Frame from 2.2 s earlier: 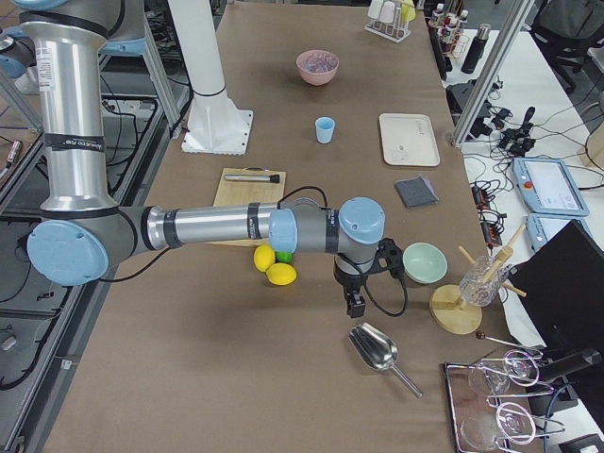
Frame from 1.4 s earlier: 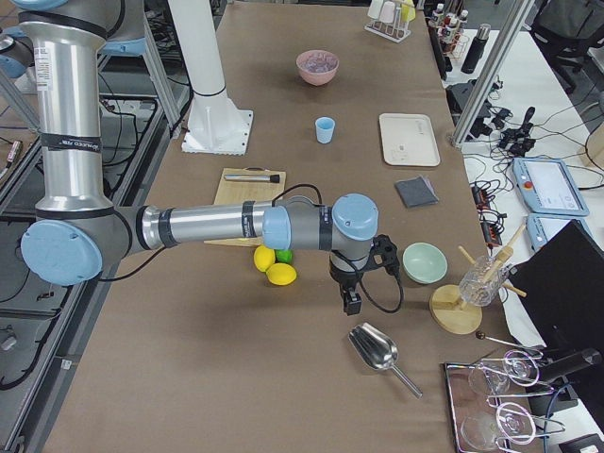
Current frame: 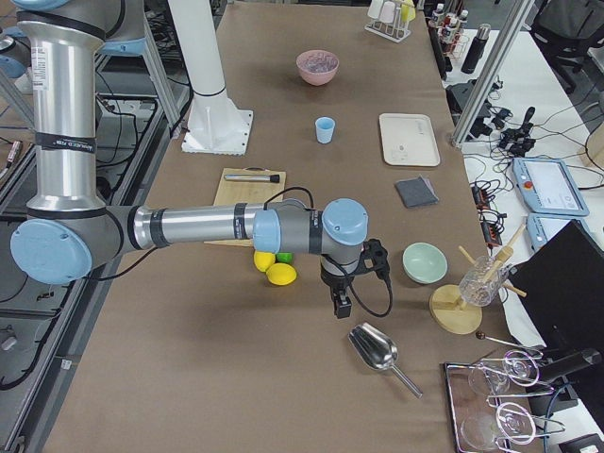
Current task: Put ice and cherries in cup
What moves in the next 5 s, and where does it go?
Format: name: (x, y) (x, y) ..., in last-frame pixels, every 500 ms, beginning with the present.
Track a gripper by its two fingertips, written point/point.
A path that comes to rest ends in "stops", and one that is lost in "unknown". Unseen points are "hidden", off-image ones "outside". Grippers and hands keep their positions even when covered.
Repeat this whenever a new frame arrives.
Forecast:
robot's left gripper: outside outside outside outside/(331, 5) (336, 18)/(329, 23) (331, 38)/(326, 44) (323, 55)/(317, 62) (316, 64)/(312, 70) (314, 67)/(310, 73) stops
robot's right gripper: (330, 280)/(339, 313) (327, 277)/(336, 309) (324, 270)/(332, 302) (321, 265)/(330, 297) stops

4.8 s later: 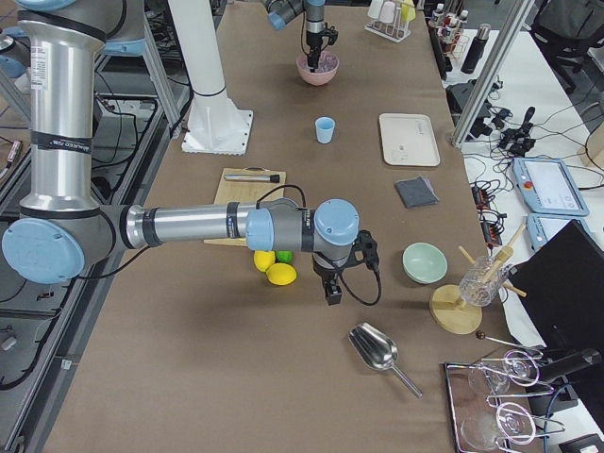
robot's left gripper: (314, 72)/(311, 77) (315, 73)/(312, 78) (316, 75)/(313, 79) (315, 73)/(315, 73) (317, 69)/(317, 70) (321, 66)/(317, 72) (325, 65)/(318, 72) (326, 68)/(317, 75) (322, 71)/(313, 79) (321, 74)/(313, 81) (320, 78)/(316, 81)
robot's right gripper: (321, 265)/(329, 297) (320, 266)/(328, 298) (319, 267)/(327, 299) (318, 266)/(326, 298) (317, 265)/(326, 298) (315, 267)/(323, 299) (312, 269)/(319, 302) (308, 272)/(315, 304) (304, 274)/(311, 306) stops

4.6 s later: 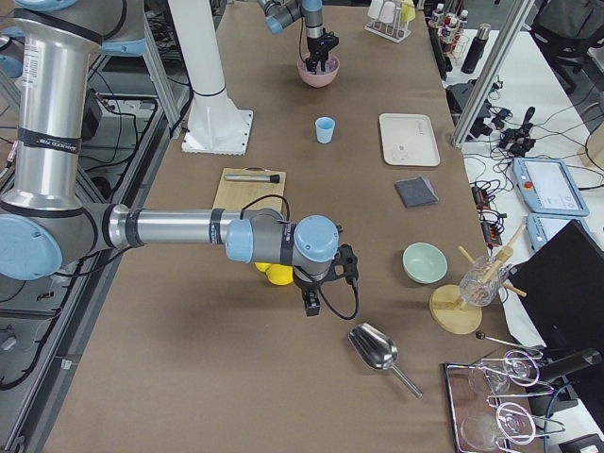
clear ice cube: (319, 70) (320, 66) (321, 63) (322, 72) (324, 93) (325, 108) hidden hidden hidden hidden hidden
robot's left gripper: (321, 75)/(313, 81) (320, 78)/(317, 80) (321, 72)/(318, 74) (330, 66)/(327, 68) (329, 93)/(327, 95) (325, 111)/(323, 113) (327, 111)/(323, 116) (333, 93)/(327, 102) (326, 68)/(320, 76) (322, 61)/(317, 69) (323, 66)/(317, 75)
robot's right gripper: (303, 275)/(309, 308) (301, 275)/(308, 308) (300, 274)/(306, 307) (303, 269)/(309, 302) (305, 262)/(313, 294) (305, 262)/(313, 294) (305, 262)/(313, 293) (308, 258)/(316, 290) stops

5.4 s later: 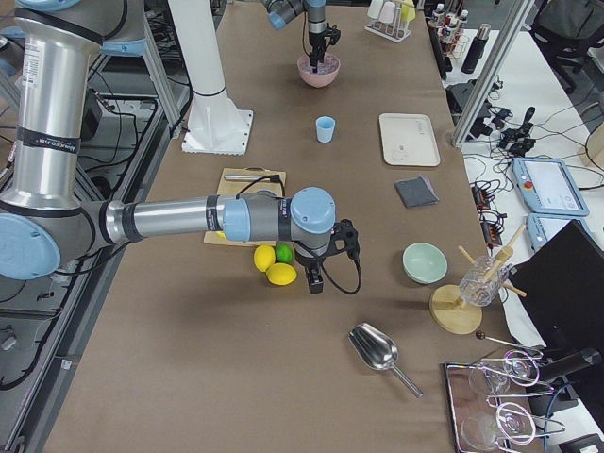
clear ice cube: (321, 69) (321, 69) (321, 69) (321, 69) (320, 71) (320, 71) (321, 70) (323, 67) (323, 80) (322, 97) (322, 109)
robot's left gripper: (320, 67)/(314, 76) (317, 71)/(311, 80) (318, 71)/(311, 79) (320, 71)/(313, 80) (322, 71)/(316, 80) (322, 73)/(318, 79) (323, 72)/(319, 76) (324, 66)/(321, 70) (329, 76)/(327, 79) (322, 97)/(320, 101) (324, 113)/(322, 117)
robot's right gripper: (305, 255)/(313, 287) (304, 256)/(311, 287) (301, 256)/(308, 288) (300, 257)/(307, 288) (300, 256)/(307, 288) (298, 256)/(305, 288) (293, 256)/(299, 287) (293, 252)/(300, 283) (300, 239)/(307, 270) (304, 235)/(311, 265) (304, 234)/(311, 265)

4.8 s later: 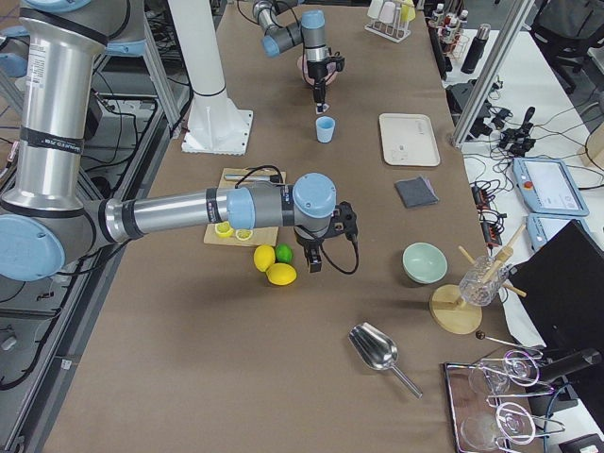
robot's left gripper: (322, 110)/(320, 114) (325, 115)/(323, 119) (328, 108)/(325, 115) (334, 83)/(332, 89) (337, 55)/(334, 61) (336, 46)/(333, 51) (336, 45)/(333, 51) (336, 45)/(333, 50) (336, 45)/(333, 50) (337, 44)/(334, 49) (342, 34)/(338, 40)
robot's right gripper: (304, 234)/(311, 265) (305, 233)/(312, 264) (308, 230)/(315, 261) (329, 210)/(338, 238) (333, 203)/(343, 224) (334, 211)/(345, 228) (335, 220)/(343, 234) (333, 219)/(340, 232) (331, 221)/(337, 231) (334, 225)/(334, 226) (337, 204)/(337, 204)

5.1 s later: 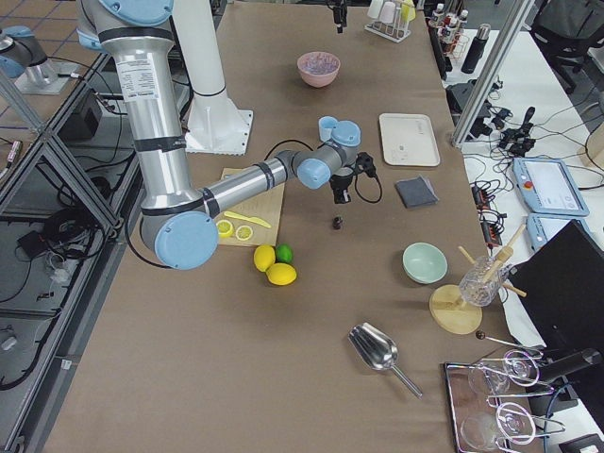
dark red cherries: (337, 223) (337, 223) (337, 223) (336, 222) (336, 214) (338, 196) (328, 160) (319, 123) (320, 119) (324, 122) (328, 125)
robot's left gripper: (342, 31)/(339, 37) (343, 28)/(339, 34) (344, 28)/(339, 33) (344, 27)/(340, 33) (344, 27)/(340, 33) (345, 25)/(340, 31) (345, 11)/(339, 18) stops
robot's right gripper: (337, 203)/(337, 204) (333, 204)/(340, 217) (333, 208)/(339, 221) (334, 212)/(337, 219) (335, 216)/(335, 216) (338, 190)/(339, 191) (327, 137)/(327, 137) (318, 113)/(318, 114) (321, 111)/(321, 112) (330, 113)/(330, 114) (332, 113)/(333, 123)

